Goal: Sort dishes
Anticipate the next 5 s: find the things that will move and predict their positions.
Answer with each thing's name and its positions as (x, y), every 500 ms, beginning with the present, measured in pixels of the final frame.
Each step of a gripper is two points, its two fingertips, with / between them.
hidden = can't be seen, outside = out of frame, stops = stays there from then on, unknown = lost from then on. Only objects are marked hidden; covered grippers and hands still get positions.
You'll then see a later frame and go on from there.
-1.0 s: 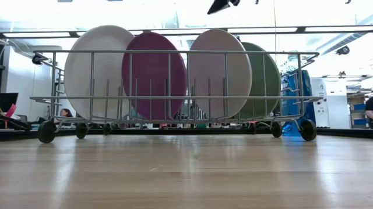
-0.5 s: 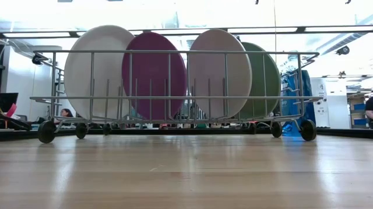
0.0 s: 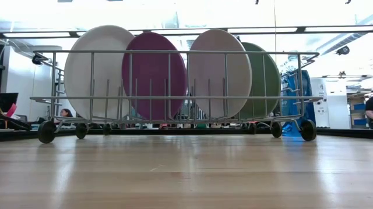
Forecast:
robot's left gripper: outside outside outside (86, 25)/(86, 25) (88, 31)/(88, 31) (75, 40)/(75, 40) (72, 50)/(72, 50) (72, 61)/(72, 61) stops
robot's right gripper: outside outside (267, 6)/(267, 6) (284, 27)/(284, 27) (291, 28)/(291, 28) (295, 20)/(295, 20) (294, 21)/(294, 21) (294, 24)/(294, 24) (294, 25)/(294, 25) (294, 25)/(294, 25) (308, 33)/(308, 33)

